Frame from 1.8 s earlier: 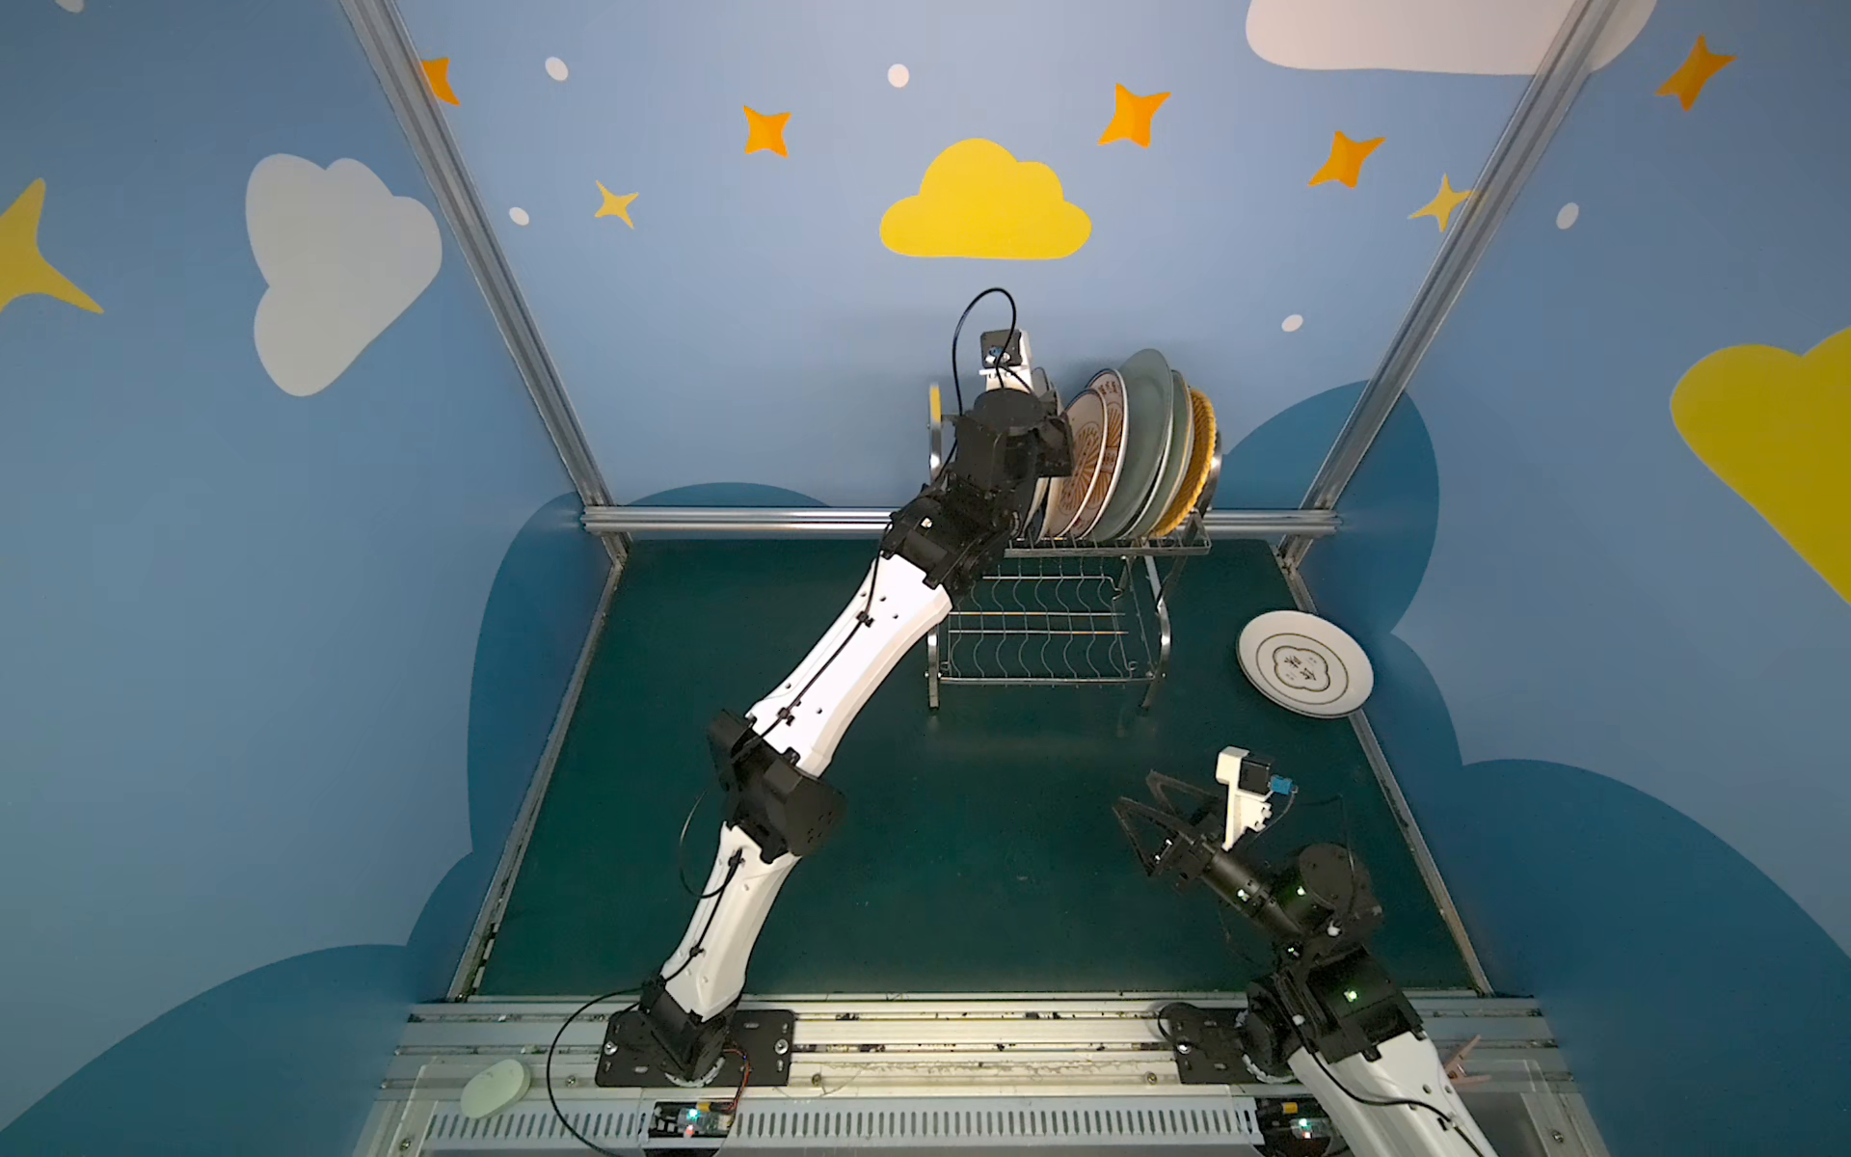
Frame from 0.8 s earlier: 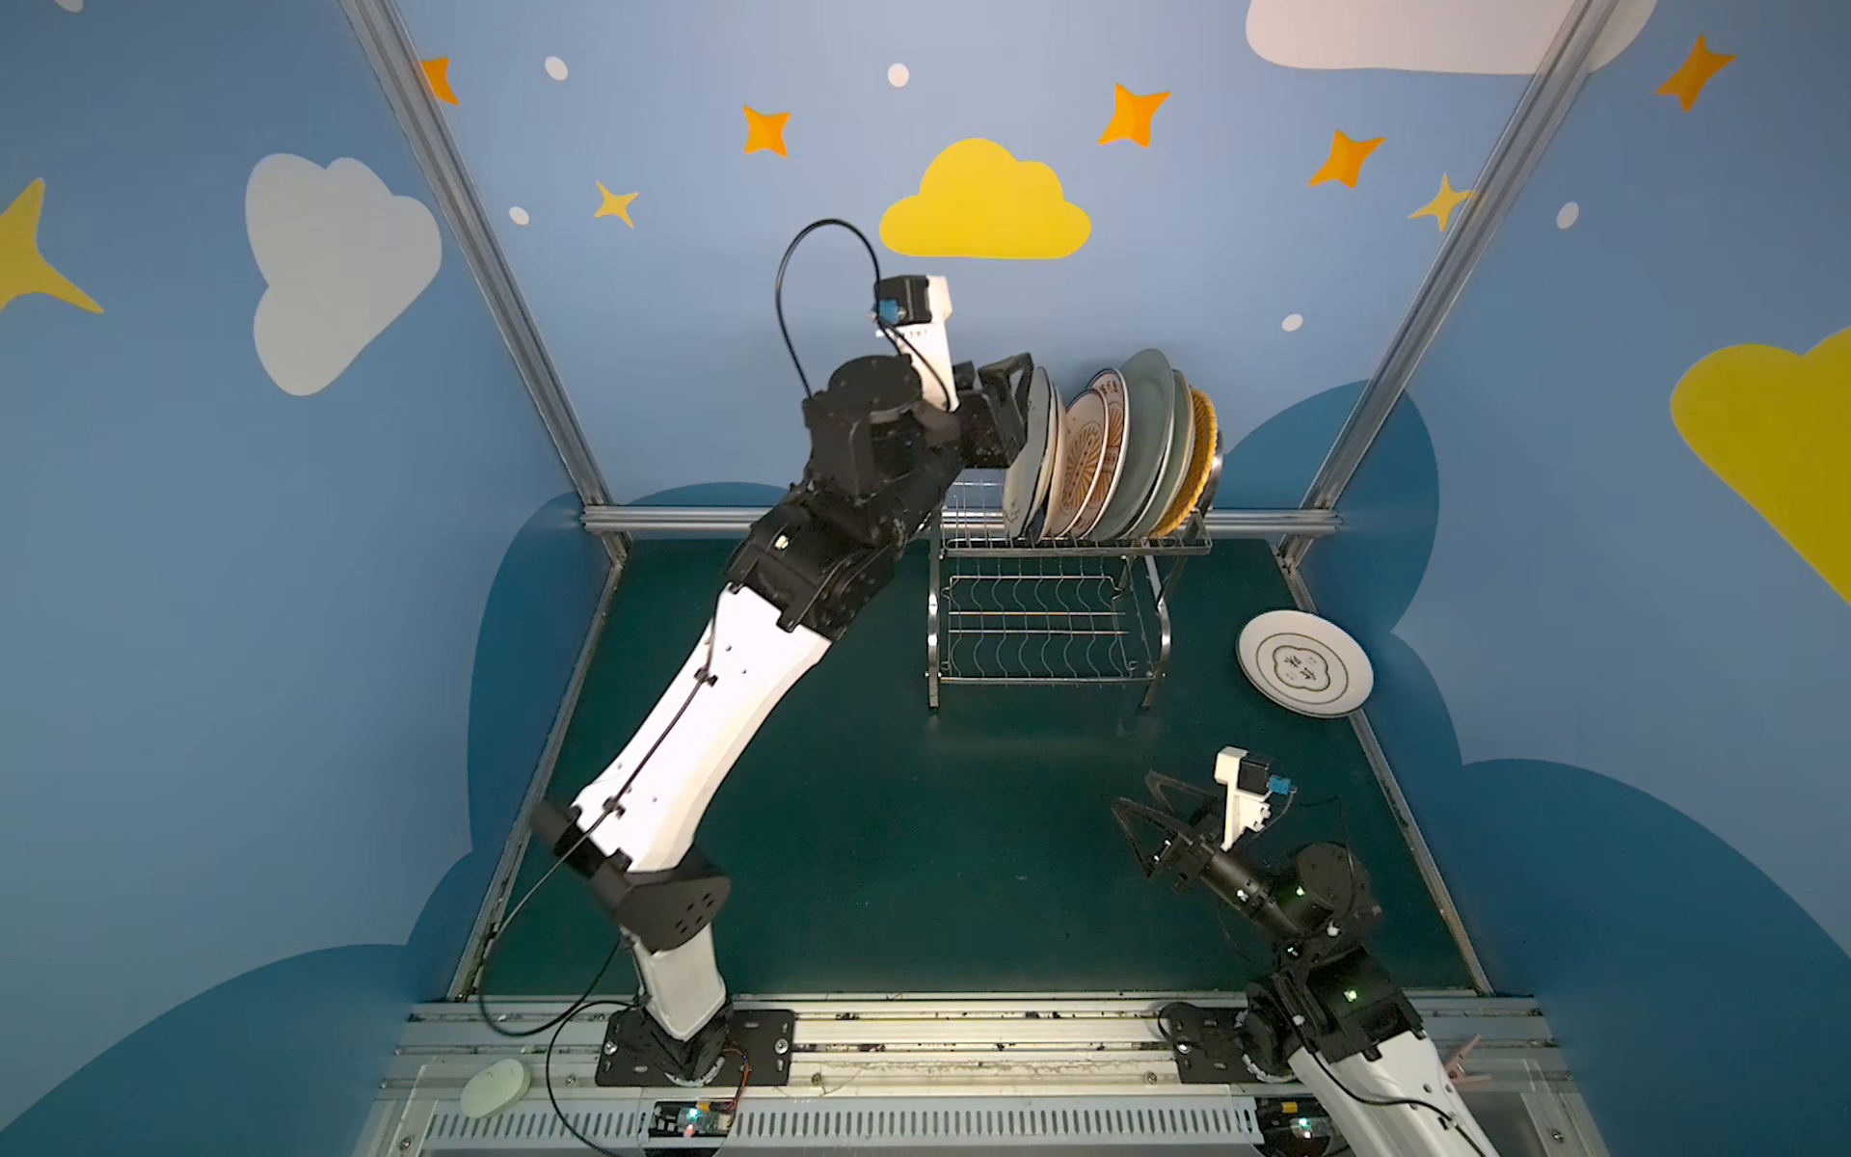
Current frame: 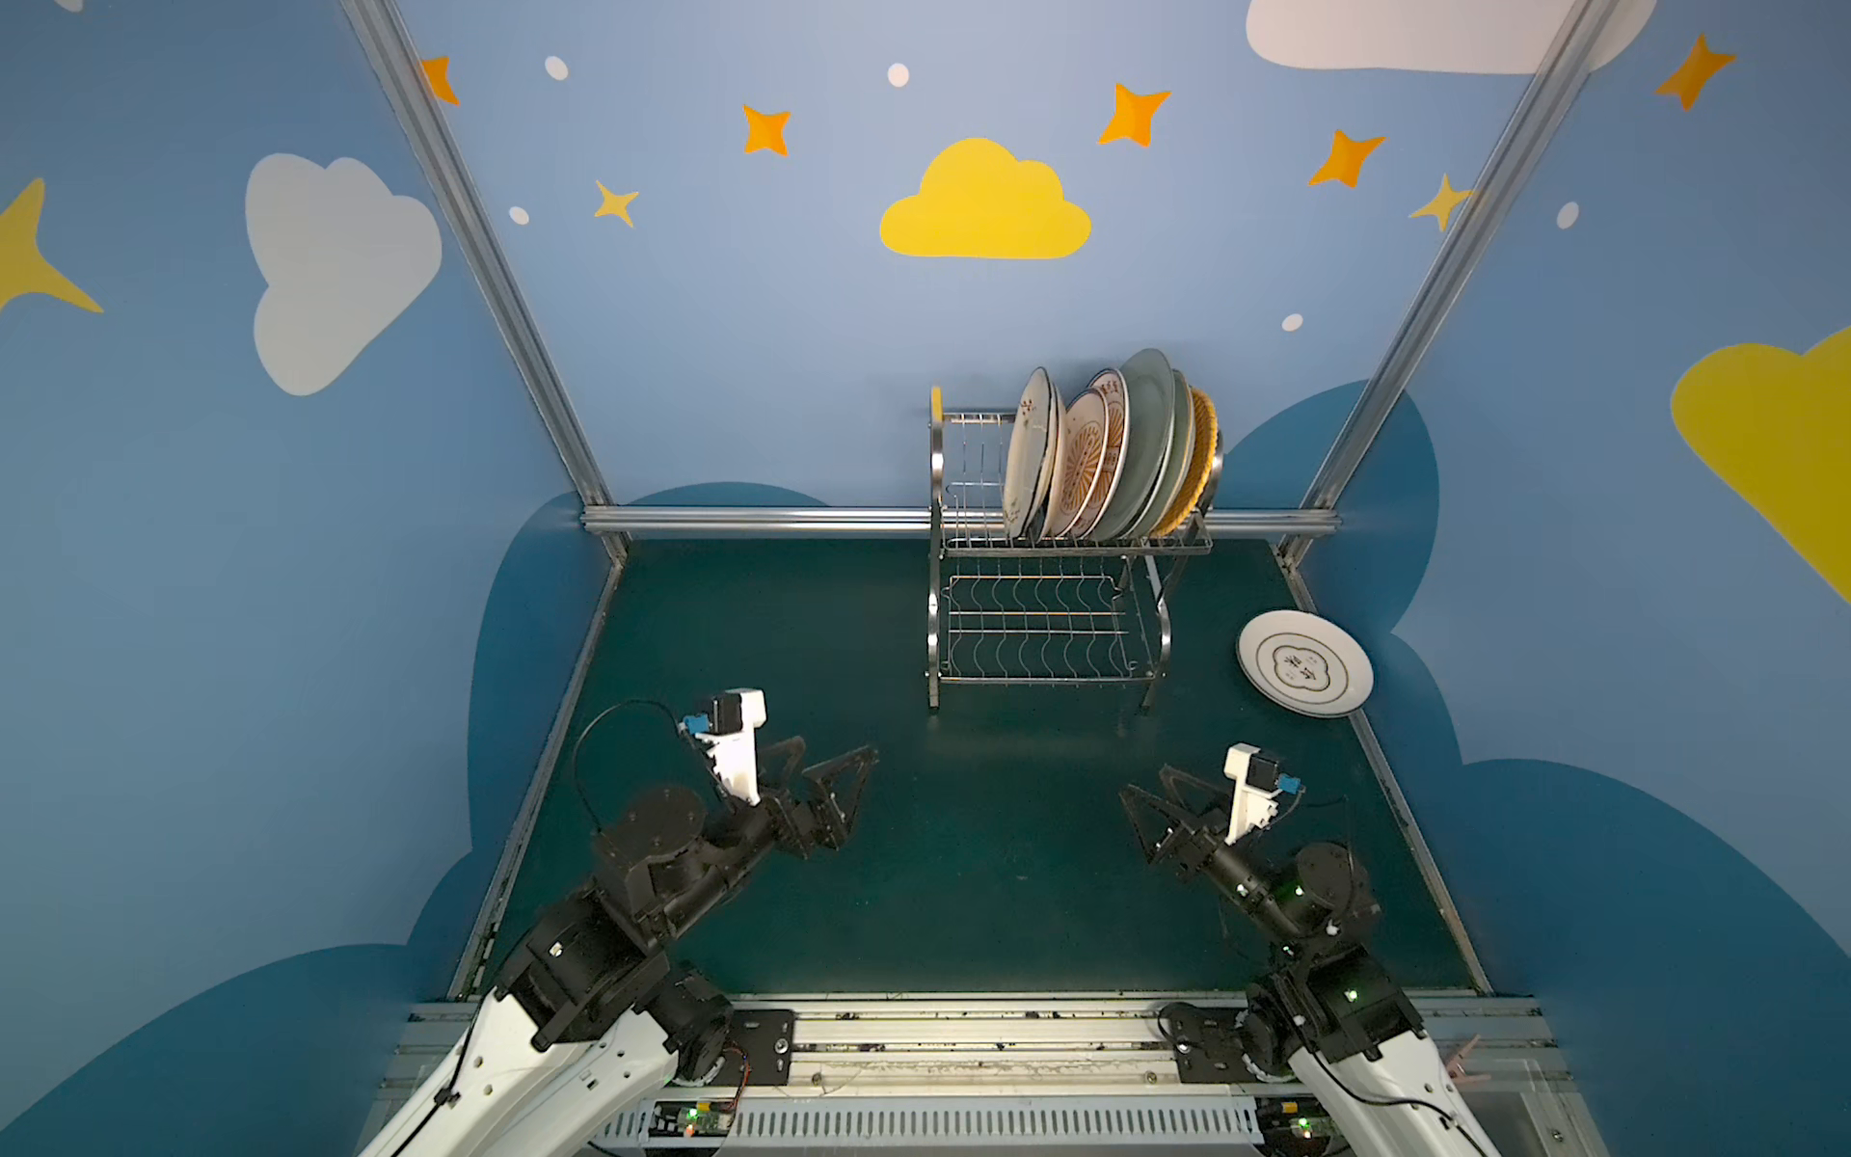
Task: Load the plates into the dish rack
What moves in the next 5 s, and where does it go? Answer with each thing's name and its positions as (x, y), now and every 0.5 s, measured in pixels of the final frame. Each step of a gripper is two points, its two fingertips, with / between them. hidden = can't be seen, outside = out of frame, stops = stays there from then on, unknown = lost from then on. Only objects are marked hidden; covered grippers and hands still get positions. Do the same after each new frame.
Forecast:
white plate with black emblem: (1304, 662) (1304, 662) (1304, 662) (1304, 662) (1305, 662) (1306, 661) (1307, 660) (1312, 646) (1277, 654) (1196, 703) (1156, 738)
robot's left gripper: (809, 733)/(873, 746) (754, 793)/(813, 815) (753, 797)/(811, 818) (752, 797)/(811, 816) (753, 793)/(814, 808) (751, 791)/(812, 804) (749, 791)/(810, 802) (747, 790)/(809, 801) (745, 789)/(807, 798) (813, 782)/(858, 785) (962, 776)/(1024, 827)
robot's right gripper: (1126, 788)/(1163, 772) (1185, 703)/(1237, 724) (1302, 683)/(1330, 733) (1330, 694)/(1328, 741) (1319, 689)/(1314, 720) (1313, 694)/(1310, 707) (1311, 698)/(1311, 699) (1322, 678)/(1322, 679) (1302, 702)/(1302, 703) (1222, 761)/(1223, 761) (1197, 790)/(1197, 791)

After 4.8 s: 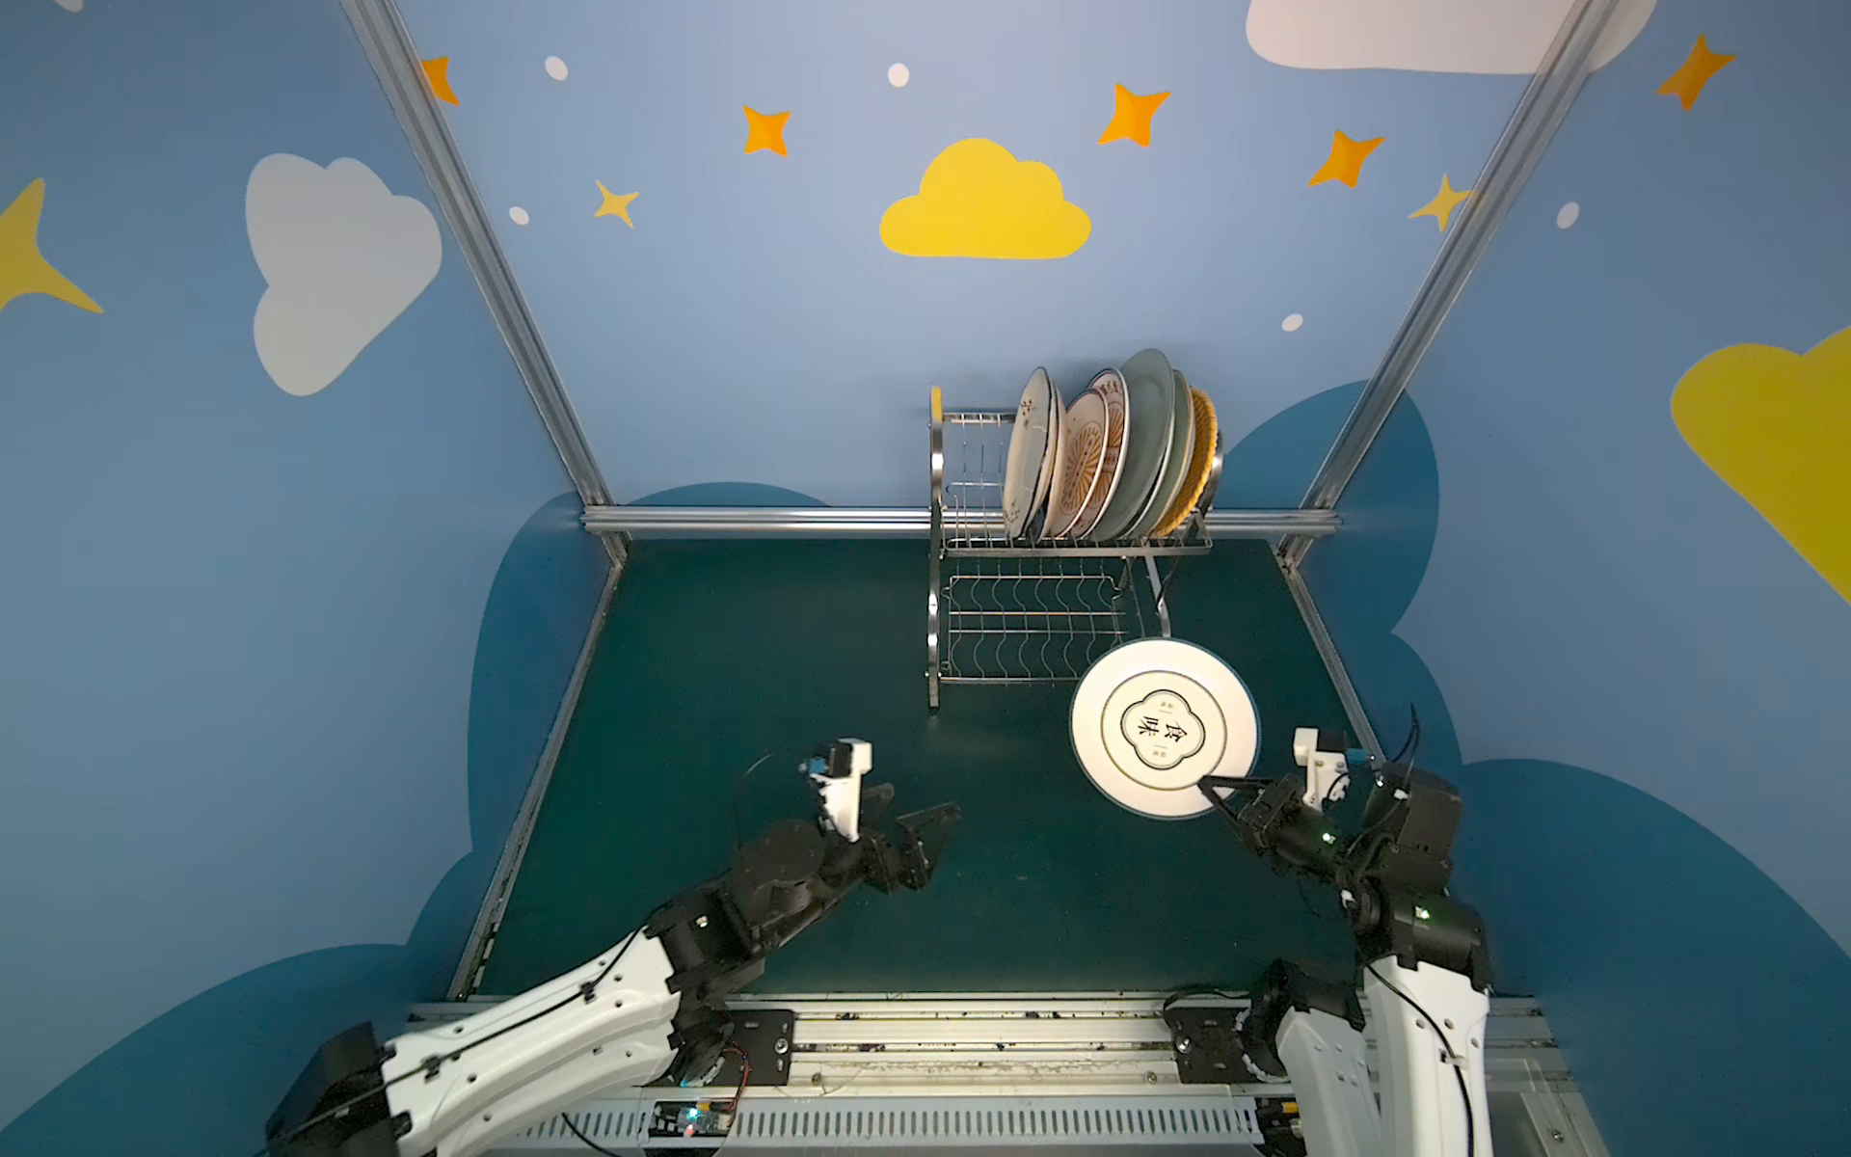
white plate with black emblem: (1163, 729) (1149, 749) (1143, 760) (1145, 770) (1126, 777) (1073, 775) (1000, 700) (991, 536) (1024, 417) (1012, 421) (1005, 434)
robot's left gripper: (895, 784)/(953, 805) (1044, 797)/(1084, 881) (1121, 808)/(1134, 876) (1145, 811)/(1147, 824) (1146, 826)/(1147, 828) (1093, 830)/(1094, 832) (992, 767)/(994, 768) (987, 584)/(990, 585) (1037, 431)/(1040, 432) (1027, 395)/(1030, 395) (1018, 412)/(1020, 412)
robot's right gripper: (1204, 780)/(1204, 781) (1194, 798)/(1195, 798) (1189, 808)/(1190, 809) (1190, 814)/(1191, 815) (1182, 813)/(1188, 824) (1196, 724)/(1211, 758) (1190, 729)/(1210, 719) (1174, 782)/(1201, 751) stops

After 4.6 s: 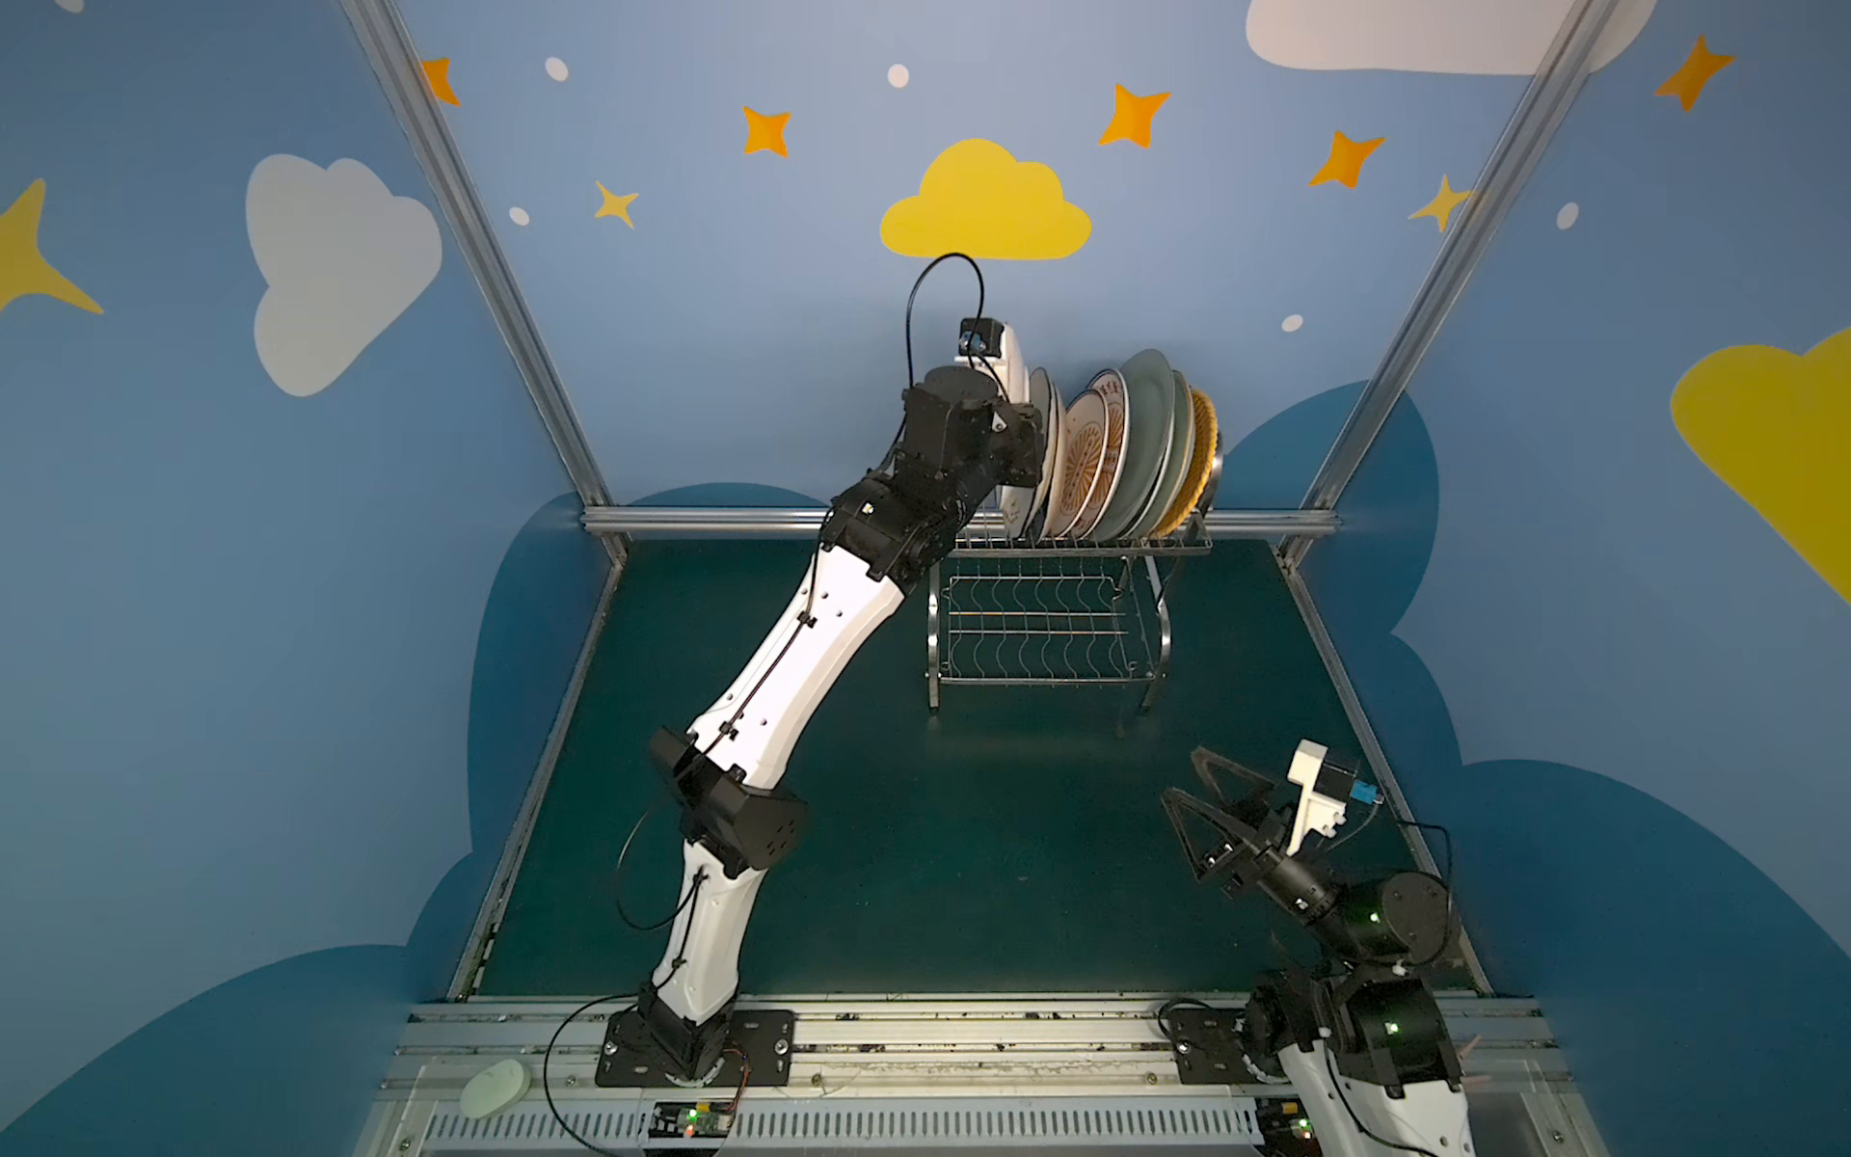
robot's left gripper: (1025, 399)/(1027, 399) (1019, 417)/(1021, 417) (1016, 419)/(1019, 419) (1013, 426)/(1029, 426) (1010, 418)/(1041, 420) (979, 404)/(1035, 404) (822, 622)/(896, 633) (667, 761)/(740, 722) (645, 766)/(715, 730) (663, 727)/(733, 701) (681, 708)/(749, 688)
robot's right gripper: (1167, 787)/(1195, 753) (1164, 786)/(1193, 753) (1162, 787)/(1190, 755) (1160, 786)/(1188, 754) (1159, 785)/(1188, 754) (1155, 784)/(1185, 753) (1176, 741)/(1224, 735) (1198, 712)/(1264, 723) (1230, 719)/(1297, 739) (1200, 721)/(1262, 735) (1176, 697)/(1236, 701)

